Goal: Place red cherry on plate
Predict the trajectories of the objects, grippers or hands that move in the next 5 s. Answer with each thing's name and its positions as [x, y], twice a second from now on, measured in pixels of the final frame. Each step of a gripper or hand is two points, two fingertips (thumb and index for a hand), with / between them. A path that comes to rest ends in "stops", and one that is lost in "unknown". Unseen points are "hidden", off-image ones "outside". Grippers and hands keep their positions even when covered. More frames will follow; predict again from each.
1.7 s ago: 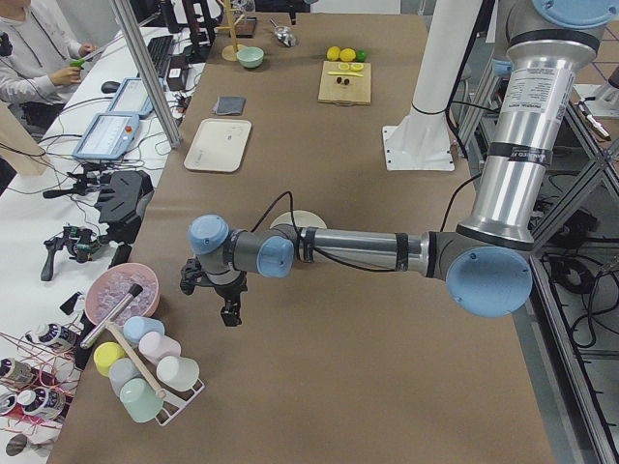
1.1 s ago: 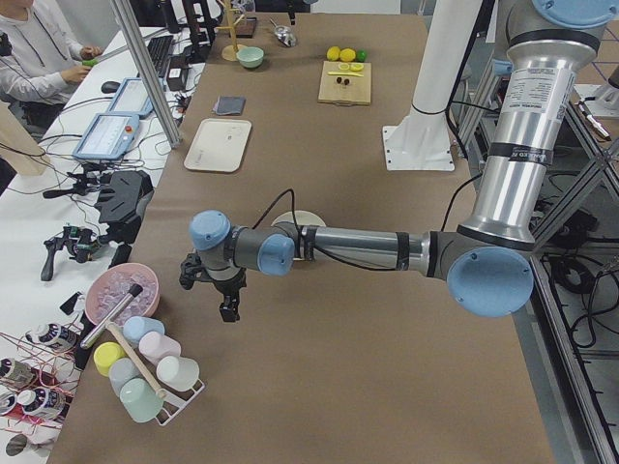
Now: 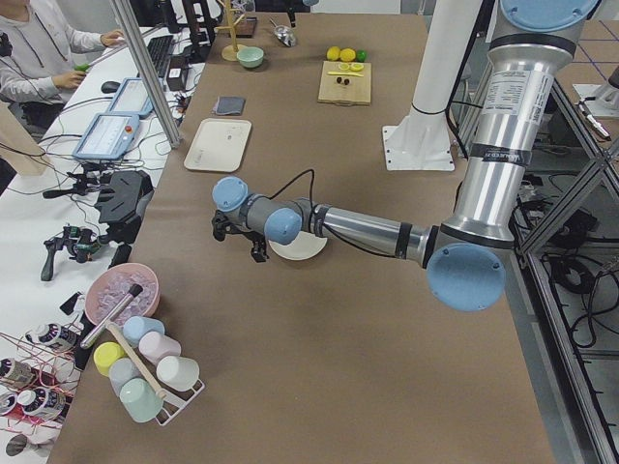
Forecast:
round cream plate: [298, 235] [298, 235] [298, 235] [298, 235] [294, 227] [289, 219] [287, 188] [286, 154] [288, 138] [292, 137] [296, 136]
robot's left gripper: [266, 258]/[267, 231] [289, 263]/[291, 238] [294, 268]/[296, 244] [297, 269]/[298, 250] [300, 257]/[300, 256] [294, 244]/[294, 243] [272, 199]/[272, 198] [286, 165]/[285, 164] [302, 151]/[302, 151] [308, 152]/[307, 149] [290, 168]/[285, 153]

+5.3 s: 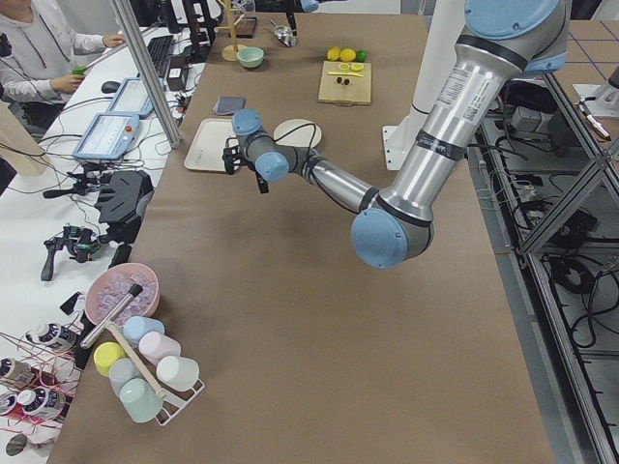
robot's left gripper: [265, 194]/[263, 172] [243, 254]/[249, 229] [248, 307]/[259, 279] [250, 312]/[260, 283] [251, 310]/[260, 281] [251, 307]/[259, 278] stops
robot's right gripper: [294, 35]/[291, 27] [294, 36]/[291, 28] [295, 37]/[292, 29] [293, 40]/[293, 32] [307, 58]/[310, 49] [327, 62]/[331, 52] [339, 63]/[341, 52] [337, 78]/[339, 68] [339, 83]/[341, 73] [339, 86]/[341, 76] [339, 86]/[340, 83]

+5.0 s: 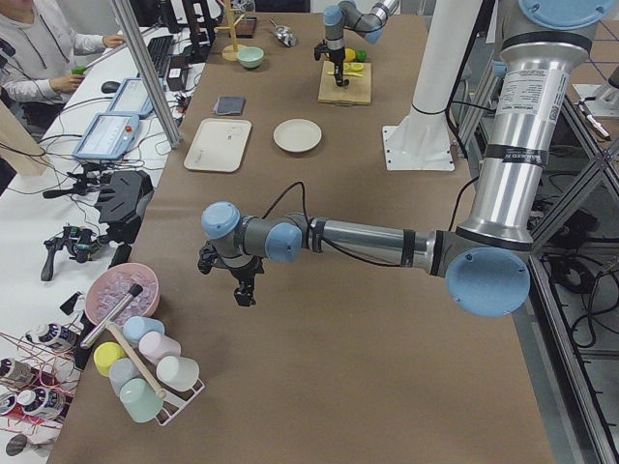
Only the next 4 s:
pair of dark red cherries: [342, 82] [333, 85] [318, 97] [301, 111] [290, 124] [294, 135] stops
hand on the left: [81, 74]/[85, 77] [81, 74]/[85, 77] [81, 74]/[85, 77] [81, 74]/[85, 77] [82, 75]/[85, 79] [83, 78]/[82, 84] [85, 80]/[85, 86] [86, 81]/[89, 87] [88, 83]/[93, 88]
robot's right gripper: [339, 86]/[340, 83] [329, 87]/[330, 85] [307, 88]/[309, 85] [283, 102]/[285, 99] [287, 128]/[289, 126] [290, 132]/[296, 124] [285, 96]/[291, 85] [280, 60]/[282, 49] [286, 33]/[285, 22]

